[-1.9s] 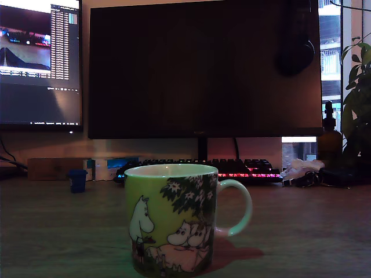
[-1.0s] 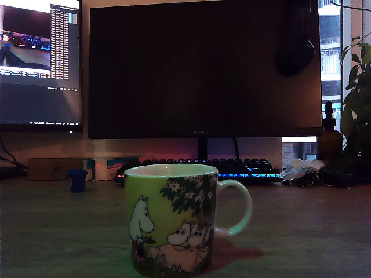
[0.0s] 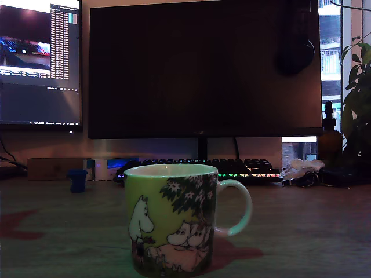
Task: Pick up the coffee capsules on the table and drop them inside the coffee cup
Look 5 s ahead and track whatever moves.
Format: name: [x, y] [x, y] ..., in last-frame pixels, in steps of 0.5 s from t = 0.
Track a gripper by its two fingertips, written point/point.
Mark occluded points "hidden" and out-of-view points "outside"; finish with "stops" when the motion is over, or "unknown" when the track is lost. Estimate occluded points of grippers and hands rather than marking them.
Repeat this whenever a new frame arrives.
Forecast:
black robot gripper: outside [19, 151]/[17, 149] [38, 143]/[27, 141] [46, 156]/[24, 154] [54, 167]/[31, 162] [66, 172]/[42, 166] [80, 175]/[55, 169] [91, 178]/[66, 171] [95, 182]/[71, 176] [96, 186]/[72, 179] [96, 186]/[73, 179]

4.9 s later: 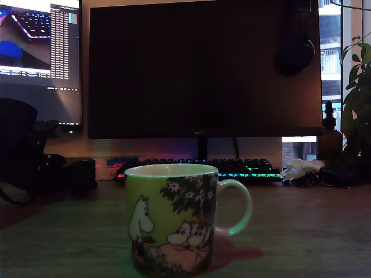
blue coffee capsule: [77, 181] hidden hidden hidden hidden [77, 106] hidden [77, 38] [115, 19] [136, 52] [151, 99]
black robot gripper: [97, 186]/[73, 179] [95, 186]/[75, 180] [92, 186]/[77, 182] [91, 173]/[79, 169] [91, 138]/[79, 135] [85, 101]/[75, 101] [73, 62]/[61, 65] [91, 53]/[78, 58] [139, 25]/[122, 34] [161, 64]/[143, 70] [174, 121]/[157, 124]

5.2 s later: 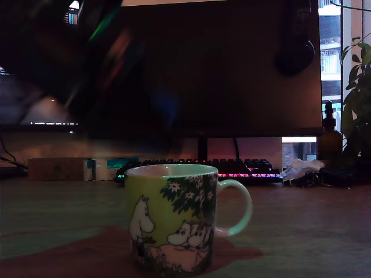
blue coffee capsule: [157, 118] [157, 132] [157, 131] [158, 131] hidden hidden hidden hidden hidden hidden hidden
black robot gripper: [180, 144]/[162, 145] [184, 155]/[166, 156] [185, 154]/[167, 155] [187, 152]/[166, 155] [205, 145]/[171, 154] [183, 71]/[139, 81] [148, 71]/[109, 77] [114, 72]/[79, 74] [77, 81]/[45, 79] [38, 95]/[10, 90] [21, 115]/[1, 113]

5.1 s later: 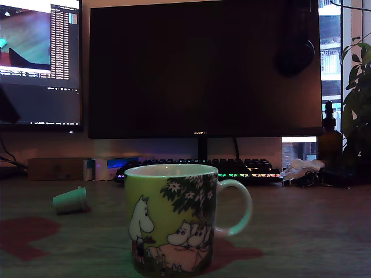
black robot gripper: [19, 120]/[0, 118] [16, 133]/[0, 131] [31, 182]/[7, 176] [32, 160]/[15, 159] [38, 156]/[25, 153] [47, 153]/[33, 150] [56, 170]/[43, 165] [64, 186]/[52, 178] [72, 200]/[59, 191] [79, 212]/[65, 201] [79, 211]/[68, 202]

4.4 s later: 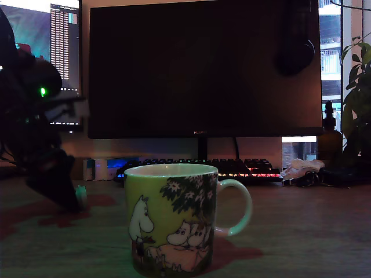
green coffee capsule: [71, 199] [71, 199] [71, 199] [71, 171] [71, 137] [74, 107] [77, 76] [101, 71] [126, 65] [151, 53] [171, 54]
black robot gripper: [79, 212]/[65, 200] [79, 211]/[68, 201] [79, 210]/[70, 203] [80, 181]/[71, 175] [81, 145]/[72, 141] [85, 114]/[75, 111] [90, 82]/[79, 82] [116, 76]/[103, 77] [141, 70]/[126, 71] [168, 58]/[150, 61] [189, 58]/[170, 64]

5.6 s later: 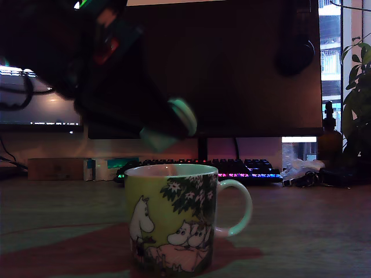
green coffee capsule: [169, 125] [171, 136] [173, 151] [174, 166] hidden hidden hidden hidden hidden hidden hidden
black robot gripper: [188, 135]/[169, 134] [188, 140]/[168, 142] [187, 147]/[166, 152] [186, 154]/[163, 162] [189, 149]/[165, 158] [188, 138]/[170, 142] [165, 108]/[157, 109] [97, 106]/[93, 107] [43, 118]/[40, 118] outside outside

